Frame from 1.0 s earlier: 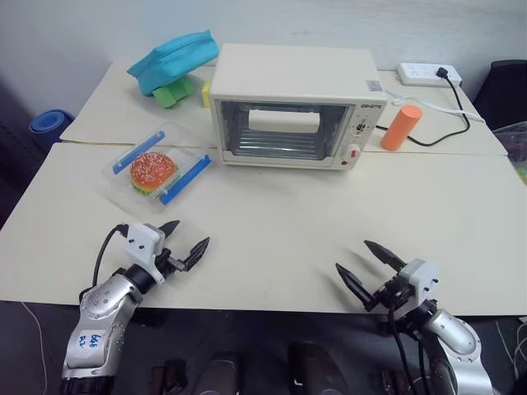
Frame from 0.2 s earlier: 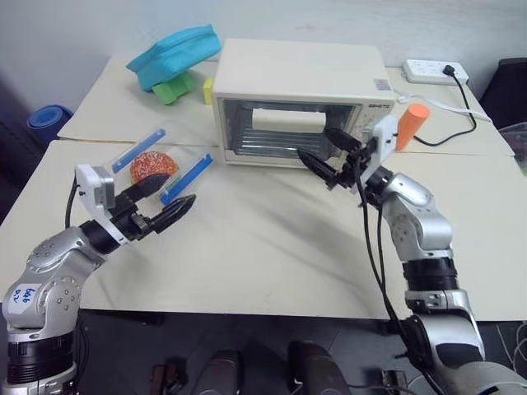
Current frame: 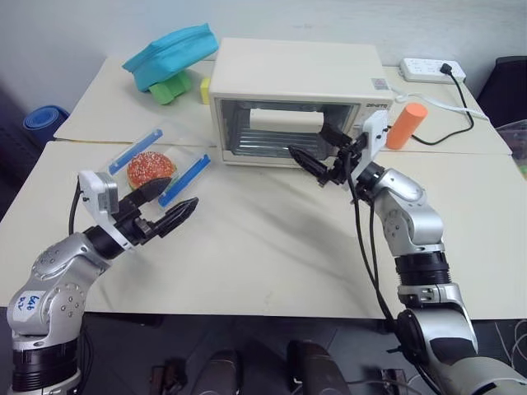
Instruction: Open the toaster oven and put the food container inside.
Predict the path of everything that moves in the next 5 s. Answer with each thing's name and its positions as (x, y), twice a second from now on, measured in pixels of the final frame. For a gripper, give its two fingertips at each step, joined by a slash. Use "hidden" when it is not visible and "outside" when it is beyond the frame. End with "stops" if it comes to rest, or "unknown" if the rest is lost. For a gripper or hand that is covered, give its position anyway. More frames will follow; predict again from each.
glass toaster oven door with white handle: (283, 131) (273, 170) (273, 166) (276, 183) (278, 193) stops
clear food container with blue clips: (153, 171) (147, 173) (147, 173) (153, 172) (157, 171) (162, 170) (157, 170) (159, 170) (158, 163) (201, 167) (256, 168)
toy sesame hamburger: (151, 173) (145, 174) (145, 174) (151, 173) (155, 172) (159, 171) (156, 172) (157, 171) (143, 178) (182, 174) (235, 172)
left gripper: (171, 178)/(198, 198) (171, 159)/(192, 173) (212, 138)/(214, 142) (226, 176)/(228, 179) (220, 198)/(225, 203) (142, 186)/(146, 191) (114, 165)/(117, 170) (122, 171)/(124, 176) (122, 179)/(124, 184) (159, 168)/(160, 172) (213, 154)/(213, 160)
right gripper: (288, 147)/(315, 124) (279, 211)/(301, 182) (278, 207)/(301, 177) (316, 232)/(340, 201) (335, 239)/(359, 207) (319, 239)/(340, 200) (312, 242)/(331, 200) (313, 248)/(333, 207) (321, 244)/(343, 202) (331, 248)/(355, 208) (343, 255)/(369, 216)

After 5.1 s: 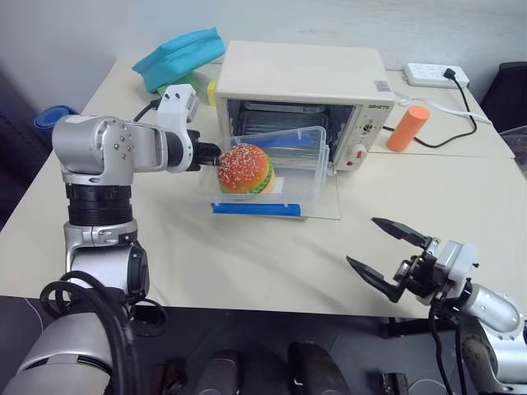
glass toaster oven door with white handle: (282, 193) (282, 193) (283, 193) (283, 193) (279, 193) (284, 193) (281, 193) (278, 193) (276, 193) (275, 190) (274, 173)
clear food container with blue clips: (268, 169) (271, 177) (275, 180) (284, 180) (288, 177) (294, 173) (287, 151) (282, 131) (278, 131) (276, 132) (274, 131)
toy sesame hamburger: (245, 171) (251, 176) (257, 176) (265, 175) (270, 173) (276, 169) (271, 149) (265, 127) (263, 122) stops
left gripper: (224, 151)/(224, 157) (224, 169)/(225, 174) (223, 186)/(223, 190) (226, 199)/(226, 202) (209, 196)/(210, 200) (244, 217)/(245, 221) (254, 180)/(256, 184) (253, 156)/(254, 159) (224, 174)/(227, 187) (188, 200)/(191, 233) (187, 191)/(196, 227)
right gripper: (346, 257)/(371, 218) (337, 252)/(355, 227) (314, 242)/(322, 230) (298, 228)/(299, 225) (299, 216)/(301, 212) (311, 212)/(312, 209) (316, 188)/(317, 184) (308, 160)/(310, 157) (323, 181)/(325, 178) (342, 208)/(343, 206) (325, 197)/(328, 192)

